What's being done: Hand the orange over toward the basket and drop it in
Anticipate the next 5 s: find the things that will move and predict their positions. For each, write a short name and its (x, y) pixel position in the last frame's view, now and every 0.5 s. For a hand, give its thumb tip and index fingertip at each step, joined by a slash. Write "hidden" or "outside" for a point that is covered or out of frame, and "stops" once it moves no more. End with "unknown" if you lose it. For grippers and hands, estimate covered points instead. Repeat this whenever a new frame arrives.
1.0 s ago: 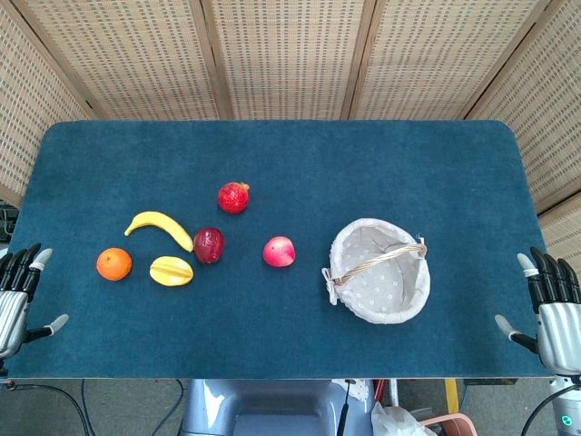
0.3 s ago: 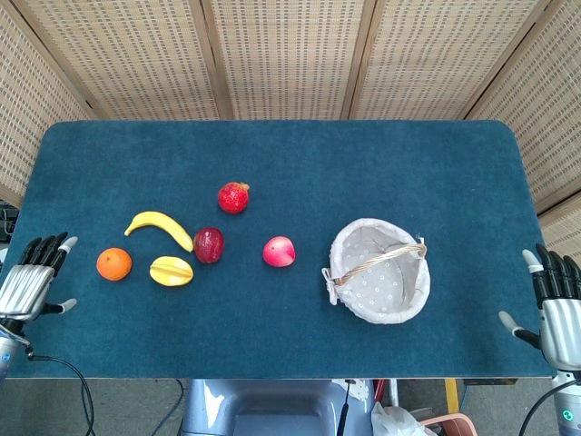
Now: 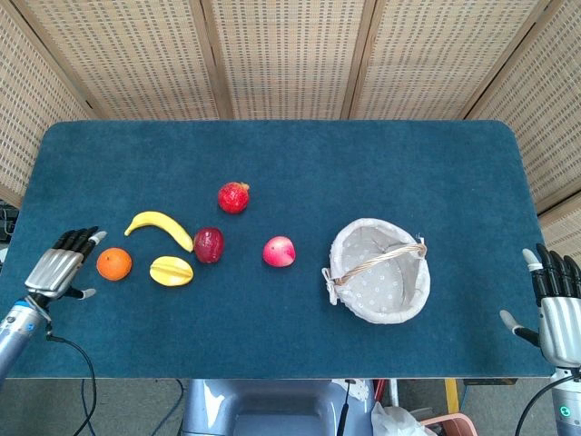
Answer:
orange: (113, 264) (120, 267) (150, 263) (247, 302) (266, 314) (275, 318) (272, 315) stops
left robot hand: (93, 292)/(104, 233) (118, 286)/(129, 248) (149, 282)/(163, 243) (236, 318)/(265, 286) (251, 326)/(286, 301) (242, 319)/(287, 282) (145, 292)/(149, 233) (91, 284)/(74, 216) (77, 283)/(55, 214) (71, 278)/(46, 209) (70, 277)/(45, 209)
right robot hand: (502, 312)/(525, 251) (504, 311)/(529, 250) (507, 311)/(534, 249) (515, 308)/(546, 247) (523, 308)/(556, 246) (522, 307)/(556, 245) (515, 310)/(545, 248) (501, 305)/(523, 242) (418, 306)/(396, 254) (326, 328)/(268, 295) (290, 335)/(236, 312)

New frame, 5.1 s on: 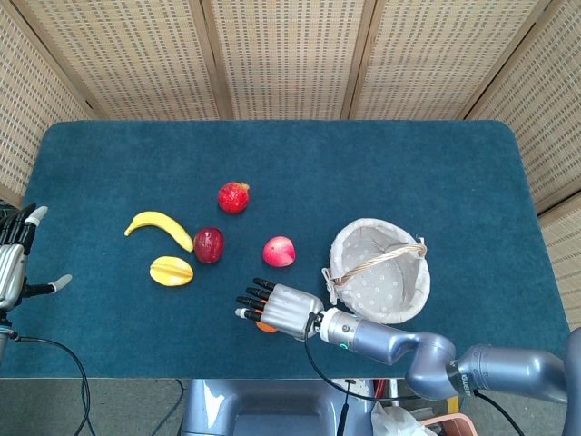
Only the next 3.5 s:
orange: (271, 314) (271, 314) (271, 320) (299, 282) (367, 289) (378, 301) (380, 274) (365, 258)
left robot hand: (70, 277)/(45, 209) (71, 275)/(45, 207) (72, 275)/(47, 207) (77, 278)/(55, 210) (78, 278)/(57, 210) (80, 278)/(60, 210) stops
right robot hand: (287, 332)/(237, 312) (283, 331)/(239, 310) (283, 333)/(250, 314) (313, 300)/(280, 270) (380, 308)/(354, 275) (390, 318)/(363, 289) (400, 312)/(372, 284) (419, 309)/(396, 281)

